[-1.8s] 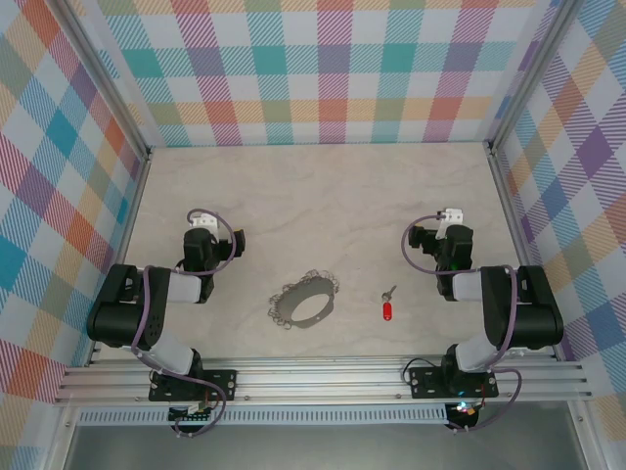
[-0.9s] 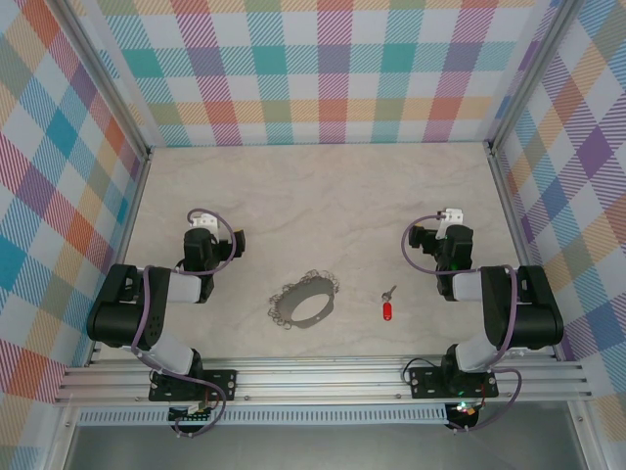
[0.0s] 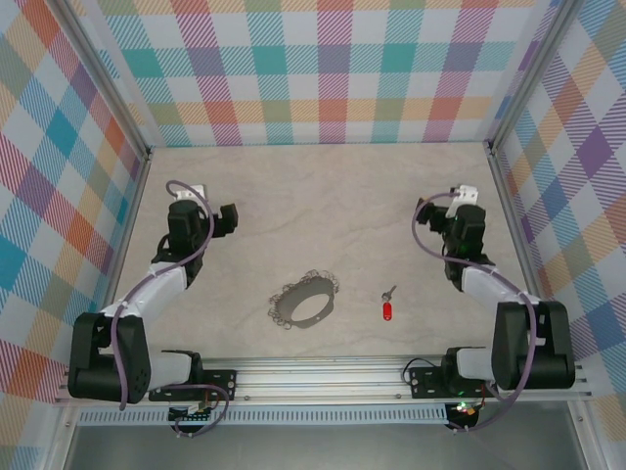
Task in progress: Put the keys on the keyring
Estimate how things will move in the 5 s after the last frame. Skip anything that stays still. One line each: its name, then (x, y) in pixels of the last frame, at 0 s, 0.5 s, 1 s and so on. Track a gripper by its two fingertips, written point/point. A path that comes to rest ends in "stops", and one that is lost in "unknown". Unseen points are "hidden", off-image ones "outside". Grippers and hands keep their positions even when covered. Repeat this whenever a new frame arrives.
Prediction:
robot's left gripper: (194, 210)/(227, 206) (221, 216)/(249, 208) (255, 274)/(281, 268) (275, 273)/(300, 270) (273, 271)/(299, 267) stops
robot's right gripper: (427, 199)/(462, 204) (395, 214)/(416, 220) (358, 286)/(373, 290) (340, 289)/(351, 290) (329, 288)/(339, 290) (326, 287)/(337, 289) (323, 287)/(333, 288) (320, 290)/(329, 292) (323, 289)/(331, 289) (329, 295)/(336, 295) (321, 295)/(328, 294)

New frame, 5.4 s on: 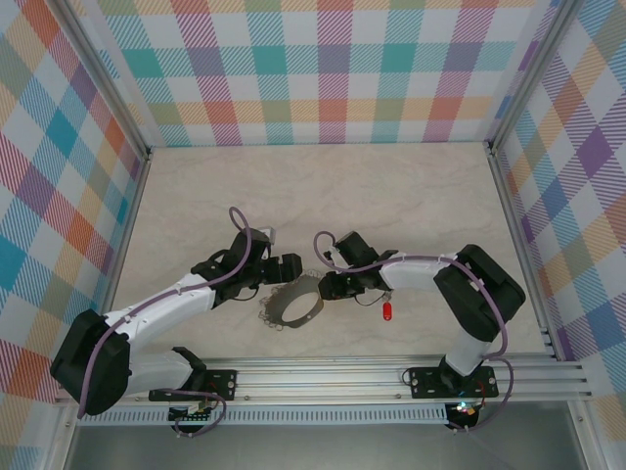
metal oval key holder with rings: (294, 300) (293, 299) (292, 298) (296, 290) (309, 269) (318, 256) stops
robot's left gripper: (270, 267)/(297, 265) (271, 268)/(298, 265) (271, 269)/(298, 266) (270, 268)/(297, 265) (266, 235)/(295, 233) (296, 225)/(312, 229) (315, 223)/(321, 227) (320, 225)/(326, 229) (324, 227)/(325, 227) (322, 229)/(327, 233) (311, 224)/(322, 231)
robot's right gripper: (321, 294)/(326, 293) (321, 293)/(326, 292) (320, 288)/(321, 287) (322, 285)/(322, 285) (328, 243)/(328, 243) (331, 229)/(331, 229) stops

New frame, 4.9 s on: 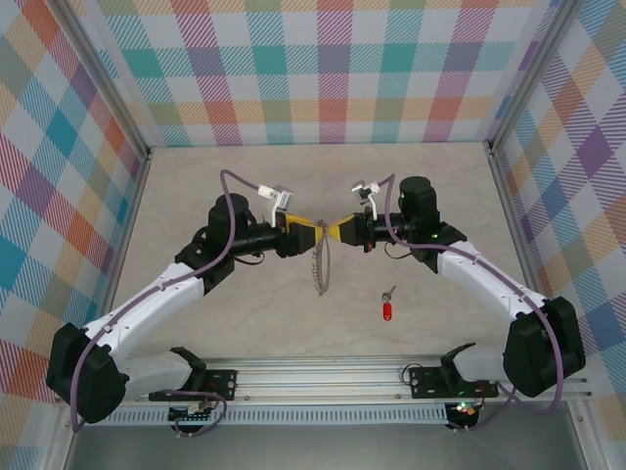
metal oval key holder with rings: (321, 258) (317, 261) (308, 251) (317, 273) (322, 274) (327, 269) (339, 254) (341, 265) (338, 269) (335, 274) (334, 278)
robot's left gripper: (310, 224)/(321, 231) (318, 229)/(326, 234) (322, 230)/(324, 231) (323, 233)/(323, 233) (323, 234)/(324, 234) (325, 235)/(325, 235) (323, 234)/(323, 234) (328, 241)/(328, 242) stops
robot's right gripper: (329, 231)/(329, 231) (326, 232)/(326, 232) (325, 232)/(325, 232) (326, 233)/(326, 232) (325, 232)/(325, 232) (325, 233)/(325, 233) (324, 231)/(329, 228) (343, 226)/(349, 223) (343, 245)/(345, 244) (335, 244)/(337, 242) (335, 246)/(336, 245)

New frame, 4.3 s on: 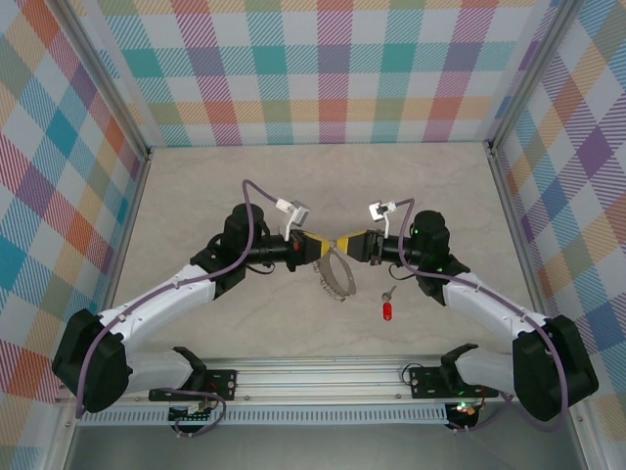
metal oval key holder with rings: (335, 272) (335, 276) (334, 281) (332, 278) (329, 270) (326, 264) (324, 262) (323, 258) (321, 249) (322, 237) (323, 235)
robot's left gripper: (329, 245)/(329, 245) (329, 246)/(329, 246) (330, 247)/(330, 247) (324, 238)/(330, 242) (298, 200)/(325, 200) (297, 178)/(320, 159) (296, 180)/(317, 157) (295, 181)/(316, 159) (285, 210)/(305, 202) (296, 207)/(303, 207) (311, 213)/(317, 214)
robot's right gripper: (338, 243)/(340, 241) (335, 244)/(337, 242) (333, 249)/(334, 248) (335, 248)/(335, 248) (335, 239)/(335, 239) (331, 236)/(331, 236) (329, 234)/(329, 234) (328, 233)/(328, 233) (329, 220)/(329, 220) (328, 206)/(328, 206) (327, 205)/(327, 204)

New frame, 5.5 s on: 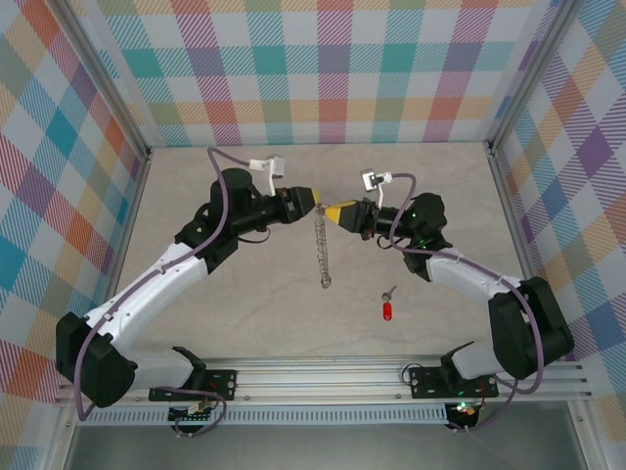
metal oval key holder with rings: (322, 244) (325, 237) (326, 233) (323, 233) (324, 237) (319, 238) (327, 233) (338, 217) (340, 233) (339, 219) (337, 215)
robot's left gripper: (309, 194)/(316, 193) (299, 195)/(306, 194) (314, 205)/(318, 207) (320, 206)/(324, 207) (323, 207)/(326, 208) (325, 206)/(325, 206) (327, 196)/(327, 196) (332, 195)/(332, 195) (335, 194)/(335, 195) (336, 187)/(336, 187) (338, 184)/(338, 184)
robot's right gripper: (327, 211)/(327, 211) (331, 211)/(331, 211) (328, 208)/(328, 208) (326, 209)/(326, 209) (326, 209)/(326, 209) (329, 207)/(330, 205) (353, 196)/(357, 191) (346, 199)/(348, 195) (344, 193)/(345, 190) stops

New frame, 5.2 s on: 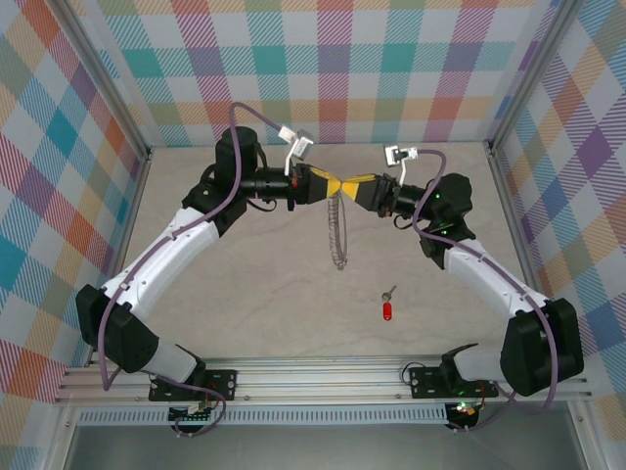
metal oval key holder with rings: (337, 228) (339, 209) (337, 208) (337, 217) (334, 223) (331, 229) (331, 229) (333, 226) (335, 226) (336, 226) (329, 215)
robot's left gripper: (338, 184)/(338, 184) (338, 182)/(338, 182) (309, 162)/(318, 173) (315, 182)/(319, 188) (322, 192)/(324, 196) (329, 196)/(331, 199) (334, 198)/(334, 198) (335, 199)/(335, 200) (338, 200)/(338, 200) (336, 202)/(336, 203) (328, 187)/(328, 188)
robot's right gripper: (344, 185)/(344, 184) (344, 185)/(344, 185) (343, 182)/(343, 182) (340, 192)/(340, 192) (335, 198)/(335, 198) (334, 199)/(334, 199) (336, 197)/(336, 197) (336, 199)/(336, 199) (338, 199)/(338, 198) (361, 177)/(371, 174) (364, 207)/(375, 211)

